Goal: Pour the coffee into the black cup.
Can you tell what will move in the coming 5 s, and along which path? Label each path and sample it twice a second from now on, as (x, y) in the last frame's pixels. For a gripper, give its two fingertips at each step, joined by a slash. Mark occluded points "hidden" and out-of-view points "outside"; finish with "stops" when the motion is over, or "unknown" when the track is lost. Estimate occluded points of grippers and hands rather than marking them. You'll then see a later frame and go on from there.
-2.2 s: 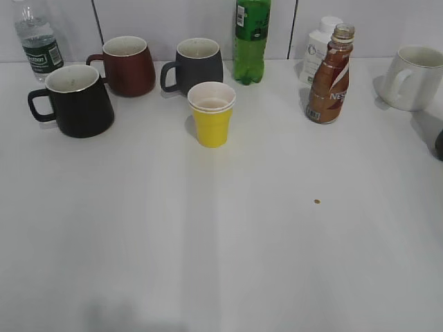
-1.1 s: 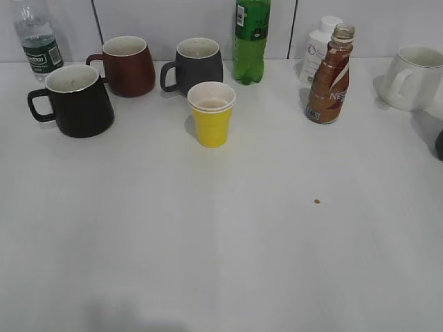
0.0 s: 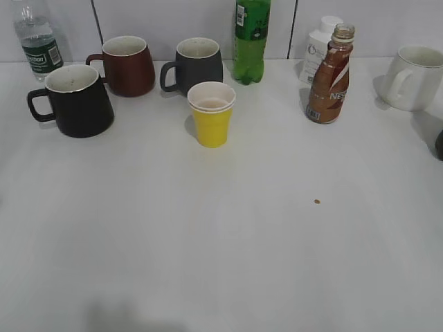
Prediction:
robot's left gripper: outside outside outside outside/(21, 129) (11, 118)/(37, 116) (17, 114)/(42, 112) (24, 109)/(48, 107) (23, 107)/(47, 106) (24, 99)/(47, 100) (27, 99)/(50, 99) (28, 99)/(50, 100)

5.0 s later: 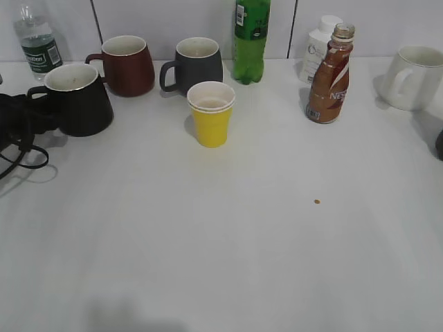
black mug: (77, 100) (78, 95) (79, 90) (99, 88) (141, 92) (172, 128) stops
robot's left gripper: (28, 100)/(51, 100) (47, 86)/(63, 89) (59, 84)/(62, 85) (69, 55)/(71, 55) (137, 64)/(140, 66) (175, 93)/(176, 95) stops
robot's right gripper: outside outside outside outside outside outside outside outside outside (385, 95)/(427, 85) (346, 95)/(384, 84)

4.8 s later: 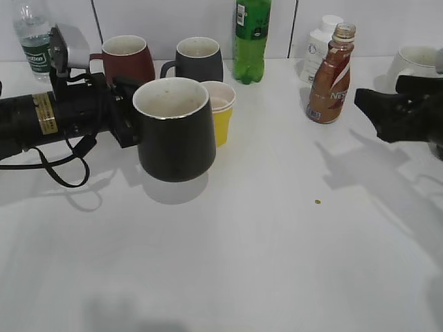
black mug: (172, 129) (172, 129) (172, 129) (172, 129) (172, 129) (173, 134) (203, 137) (241, 138) (278, 139) (291, 145) (291, 150)
brown coffee bottle: (330, 78) (330, 78) (330, 78) (331, 77) (333, 75) (335, 75) (348, 55) (364, 31) (379, 7) (385, 8) (384, 17)
robot's left gripper: (175, 93)/(176, 96) (175, 93)/(176, 95) (175, 93)/(176, 95) (175, 93)/(176, 95) (175, 93)/(176, 95) (176, 96)/(178, 98) (210, 111)/(211, 114) (260, 92)/(262, 95) (280, 92)/(282, 95) (290, 98)/(292, 101) (290, 101)/(292, 104)
robot's right gripper: (360, 97)/(398, 86) (321, 110)/(357, 100) (313, 105)/(347, 99) (305, 94)/(337, 88) (308, 90)/(333, 85) (308, 89)/(333, 86) (308, 76)/(335, 64) (331, 35)/(364, 3) (342, 25)/outside (344, 29)/outside (350, 33)/outside

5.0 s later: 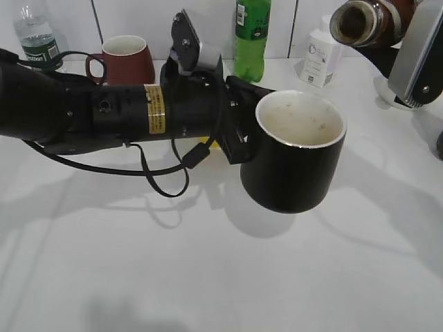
black mug: (291, 150) (294, 139) (305, 143) (305, 144) (305, 145) (305, 150) (304, 154) stops
brown coffee bottle: (384, 17) (382, 19) (381, 20) (381, 21) (380, 22) (380, 24) (379, 25) (379, 25) stops
robot's left gripper: (290, 102)/(292, 105) (290, 93)/(293, 95) (301, 96)/(304, 99) (302, 96)/(304, 99) (302, 97)/(304, 100) (303, 103)/(306, 106) stops

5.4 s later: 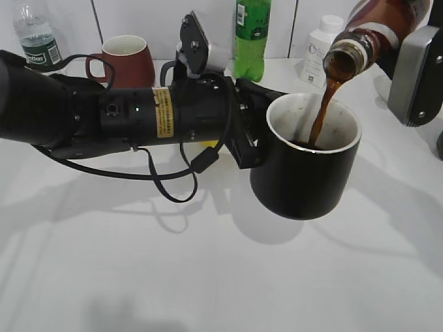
black mug: (303, 155) (303, 156) (303, 156) (303, 156) (302, 157) (303, 153) (305, 145) (263, 116) (171, 89) (114, 77) (82, 77)
brown coffee bottle: (379, 30) (379, 31) (378, 33) (377, 35) (377, 36) (378, 28) (382, 11) (380, 13) (379, 15) (376, 11) (374, 8)
robot's left gripper: (303, 105)/(305, 108) (302, 105)/(304, 108) (302, 105)/(304, 108) (302, 106)/(304, 108) (301, 106)/(303, 109) (301, 107)/(303, 109) (303, 96)/(305, 99) (266, 77)/(268, 79) (163, 56)/(165, 58) (96, 40)/(98, 42) (62, 44)/(64, 45)
robot's right gripper: (357, 35)/outside (357, 35)/outside (358, 34)/outside (358, 34)/outside (359, 33)/outside (358, 33)/outside (341, 28)/outside (336, 20)/outside (340, 19)/(374, 3) (336, 9)/outside (336, 8)/outside

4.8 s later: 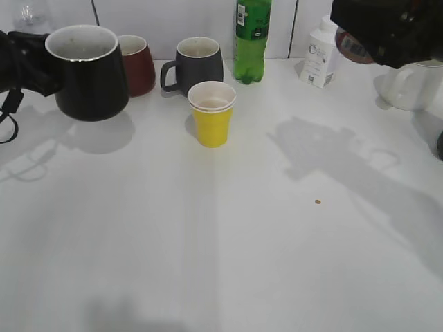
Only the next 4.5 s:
black mug: (86, 72) (78, 83) (73, 93) (75, 101) (76, 106) stops
brown coffee bottle: (374, 8) (374, 8) (374, 8) (374, 8) (374, 8) (374, 8) (373, 20) (360, 43) (335, 62) (320, 76)
robot's left gripper: (73, 39)/(75, 41) (52, 52)/(55, 53) (49, 81)/(52, 81) (51, 88)/(54, 89) (47, 90)/(57, 91) (38, 102)/(51, 103) (16, 114)/(31, 114) (7, 65)/(22, 68) (2, 46)/(18, 50) (4, 46)/(19, 51)
robot's right gripper: (336, 9)/outside (336, 7)/outside (336, 7)/outside (336, 7)/outside (336, 7)/outside (336, 7)/outside (342, 5)/outside (326, 66)/(356, 58) (302, 78)/(327, 69) (293, 98)/(317, 89)

